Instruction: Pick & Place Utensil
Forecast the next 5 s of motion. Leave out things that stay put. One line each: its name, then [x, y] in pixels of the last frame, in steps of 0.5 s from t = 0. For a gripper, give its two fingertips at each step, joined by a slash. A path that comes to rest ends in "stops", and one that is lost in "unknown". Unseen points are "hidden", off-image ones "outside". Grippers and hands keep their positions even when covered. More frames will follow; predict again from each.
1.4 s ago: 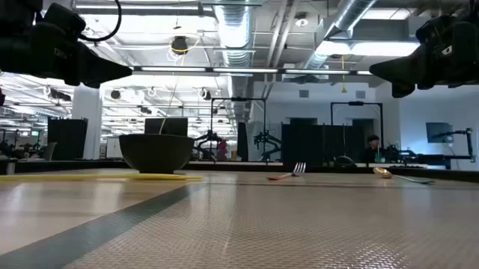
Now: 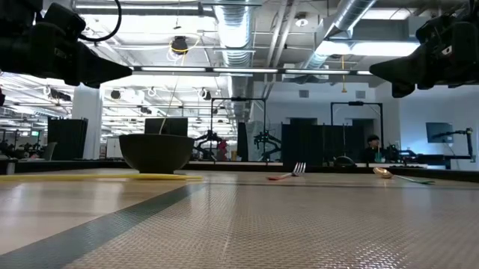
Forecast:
robot's left gripper: [131, 72]/[131, 72] [131, 72]/[131, 72] [131, 72]/[131, 72] [131, 72]/[131, 72] [131, 72]/[131, 72] [131, 72]/[131, 72] [131, 72]/[131, 72] [131, 72]/[131, 72] [132, 65]/[132, 65] [137, 31]/[137, 29] [166, 101]/[165, 103]

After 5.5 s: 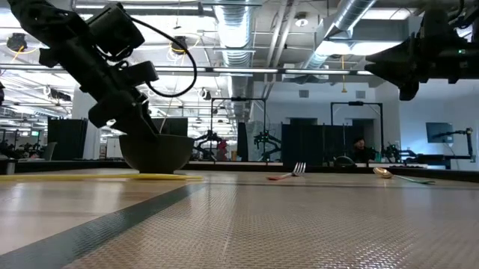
black bowl: [156, 153] [175, 134] [208, 90] [204, 83] [198, 92] [200, 102] [214, 106] [255, 93] [412, 82] [457, 142] [449, 127]
robot's left gripper: [161, 139]/[159, 143] [172, 114]/[172, 114] [187, 70]/[186, 70] [172, 54]/[171, 54] [168, 65]/[167, 65] [173, 71]/[171, 71] [187, 71]/[181, 70] [199, 75]/[193, 74] [201, 79]/[197, 79] [201, 80]/[197, 80] [203, 83]/[200, 83]
robot's right gripper: [365, 59]/[364, 67] [368, 45]/[366, 53] [344, 2]/[338, 12] [261, 19]/[257, 28] [223, 43]/[220, 52] [220, 65]/[219, 69] [229, 74]/[229, 75] [265, 37]/[265, 37] outside outside outside

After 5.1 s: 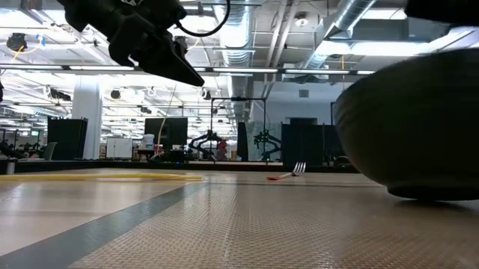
black bowl: [448, 124] [447, 143] stops
green-handled spoon: hidden hidden hidden hidden hidden hidden hidden [361, 31] [473, 22] hidden hidden
robot's left gripper: [204, 84]/[201, 83] [204, 84]/[201, 84] [203, 84]/[201, 84] [203, 84]/[201, 84] [203, 84]/[200, 84] [203, 84]/[200, 84] [203, 84]/[200, 84] [203, 84]/[200, 84] [203, 84]/[200, 84] [215, 43]/[209, 37] outside
robot's right gripper: outside [364, 25]/[363, 32] [389, 113]/[392, 111] [399, 127]/[403, 125] [398, 171]/[404, 171] [403, 184]/[406, 183] [368, 147]/[368, 147] [359, 31]/[359, 31] outside outside outside

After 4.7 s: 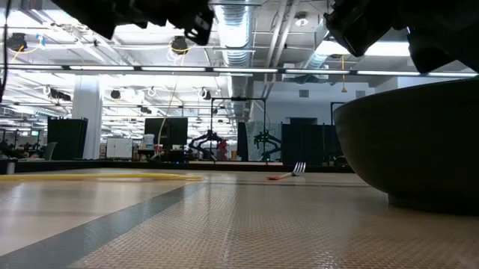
orange-handled fork: [288, 173] [288, 173] [288, 173] [288, 173] [288, 173] [288, 173] [288, 173] [287, 173] [283, 173] [280, 173] [279, 159]
robot's left gripper: outside [281, 23]/[280, 22] [309, 53]/[309, 52] [310, 47]/[309, 46] [310, 71]/[309, 70] [300, 91]/[299, 84] [285, 133]/[289, 130] [293, 153]/[298, 151] [285, 162]/[291, 161] [276, 162]/[282, 161] [276, 176]/[277, 176]
robot's right gripper: outside outside outside outside/[478, 102] [436, 87]/[435, 91] [373, 21]/[373, 24] [358, 73]/[360, 74] [340, 102]/[343, 103] [330, 102]/[332, 102] [328, 101]/[330, 102] [318, 93]/[320, 94]

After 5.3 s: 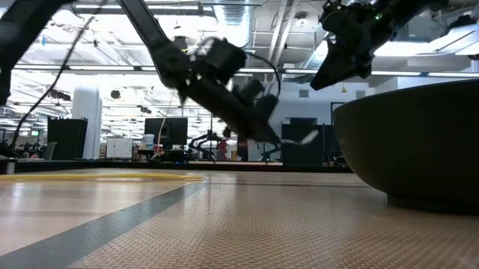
orange-handled fork: [280, 140] [237, 77] [273, 39] [345, 67] [342, 102] [354, 113] [363, 112] stops
robot's left gripper: [278, 141]/[278, 141] [218, 66]/[218, 66] [267, 38]/[267, 37] [339, 101]/[340, 100] [334, 111]/[336, 108] [338, 107]/[341, 103] [319, 22]/[321, 16] [168, 7]/[166, 2] outside outside outside
robot's right gripper: [311, 87]/[313, 88] [319, 85]/[320, 88] [388, 81]/[386, 85] [409, 55]/[404, 60] [404, 57]/[400, 62] [424, 135]/[424, 136] [430, 109]/[429, 109] outside outside [253, 3]/[255, 13] [256, 16]/[257, 25]

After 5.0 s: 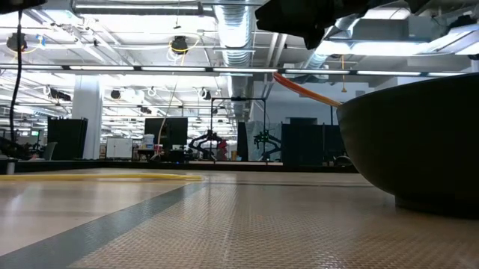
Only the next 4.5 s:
white paper cup: hidden hidden [0, 97] [161, 81] [227, 118] [231, 124] [234, 130] stops
robot's left gripper: outside outside outside [170, 6]/[169, 5] [213, 83]/[212, 83] [216, 88]/[211, 85] [213, 37]/[201, 28] [164, 41]/[157, 34] [168, 136]/[168, 134] [166, 181]/[165, 182]
robot's right gripper: [256, 16]/[257, 25] [257, 20]/[258, 28] [257, 20]/[258, 28] outside/[293, 1] [328, 15]/[327, 23] [326, 19]/[326, 27] stops

